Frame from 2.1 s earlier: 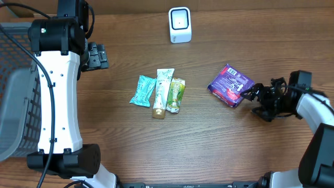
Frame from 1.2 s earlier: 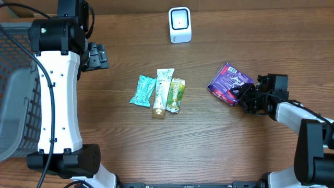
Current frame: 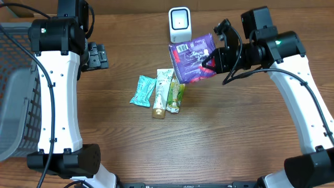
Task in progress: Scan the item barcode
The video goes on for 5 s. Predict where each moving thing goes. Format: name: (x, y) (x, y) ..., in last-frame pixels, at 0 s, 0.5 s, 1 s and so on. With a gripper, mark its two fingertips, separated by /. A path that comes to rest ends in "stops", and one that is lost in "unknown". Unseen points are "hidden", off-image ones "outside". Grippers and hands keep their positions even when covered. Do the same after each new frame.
purple packet: (193, 58) (195, 32) (198, 6) (190, 4) (188, 6) (190, 6) (192, 7) (190, 9) (221, 36) (247, 70) (253, 88)
robot's right gripper: (205, 63)/(206, 63) (217, 16)/(218, 16) outside (196, 6)/(197, 6) (195, 6)/(195, 6) (199, 7)/(199, 6) (202, 8)/(202, 7) (195, 11)/(195, 10) (234, 51)/(235, 51) (260, 84)/(261, 84) (258, 94)/(259, 94)

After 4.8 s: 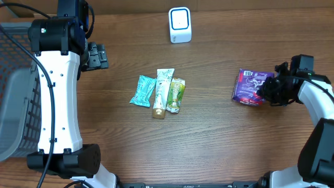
purple packet: (253, 87) (265, 84) (289, 81) (302, 84) (305, 85) stops
green pouch: (176, 96) (176, 96) (176, 96) (176, 96) (176, 96) (175, 96) (177, 97) (185, 93) (183, 91) (176, 96) (181, 98)
robot's right gripper: (259, 93)/(259, 93) (265, 93)/(265, 93) (298, 88)/(298, 89) (293, 76)/(304, 98) (228, 58)/(248, 68) (176, 97)/(193, 98) (172, 104)/(184, 105) (185, 100)/(185, 100) (189, 95)/(189, 95) (177, 103)/(179, 104) (185, 105)/(191, 107)

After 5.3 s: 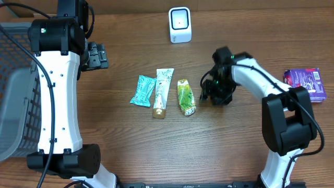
green pouch: (186, 97) (186, 97) (187, 96) (183, 94) (188, 97) (195, 98) (196, 99) (205, 89) (209, 83) stops
robot's right gripper: (200, 102)/(211, 105) (179, 103)/(200, 96) (184, 106)/(194, 101) (184, 101)/(186, 101) (193, 104)/(198, 105) (201, 89)/(212, 89) (183, 112)/(183, 112) (213, 103)/(213, 103) (226, 75)/(238, 76) (180, 69)/(189, 70) (189, 85)/(198, 86)

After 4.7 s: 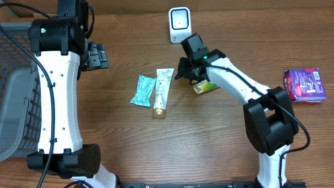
green pouch: (209, 83) (212, 85) (214, 86) (216, 88) (216, 88) (215, 88) (216, 88) (218, 92) (218, 95) (213, 98) (209, 98)
robot's right gripper: (180, 71)/(189, 73) (194, 97)/(206, 98) (208, 71)/(223, 72) (231, 76)/(242, 81) (224, 89)/(234, 98) (212, 88)/(222, 97) (214, 93)/(217, 95) (227, 101)/(228, 102) (224, 102)/(225, 102) (200, 108)/(211, 104) (199, 99)/(220, 93)

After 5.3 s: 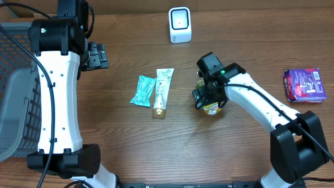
green pouch: (208, 97) (208, 97) (209, 96) (208, 98) (194, 83) (183, 62) (187, 41) (195, 19) (197, 12) (190, 25) (196, 18)
robot's right gripper: (200, 102)/(222, 93) (202, 108)/(221, 98) (208, 104)/(218, 99) (211, 101)/(214, 100) (188, 89)/(190, 89) (184, 69)/(184, 70) (187, 65)/(188, 65) (203, 37)/(205, 36) (195, 15)/(197, 14) (198, 29)/(199, 28) (203, 23)/(204, 22)

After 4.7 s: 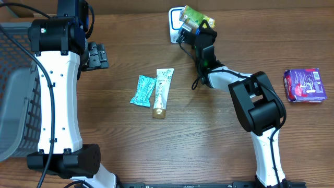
green pouch: (197, 18) (195, 18) (190, 19) (198, 33) (249, 63) (268, 83) (268, 87) (270, 85) stops
white tube with gold cap: (162, 93) (162, 93) (162, 93) (162, 93) (162, 93) (162, 93) (162, 93) (162, 93) (165, 93) (170, 93) (175, 92)
robot's right gripper: (205, 24)/(205, 23) (202, 22)/(203, 21) (199, 21)/(200, 20) (190, 29)/(191, 27) (252, 68)/(254, 68) (264, 89)/(272, 92) (235, 65)/(257, 75) (174, 77)/(192, 79) (160, 97)/(175, 96) (169, 99)/(182, 98) (181, 97)/(197, 95)

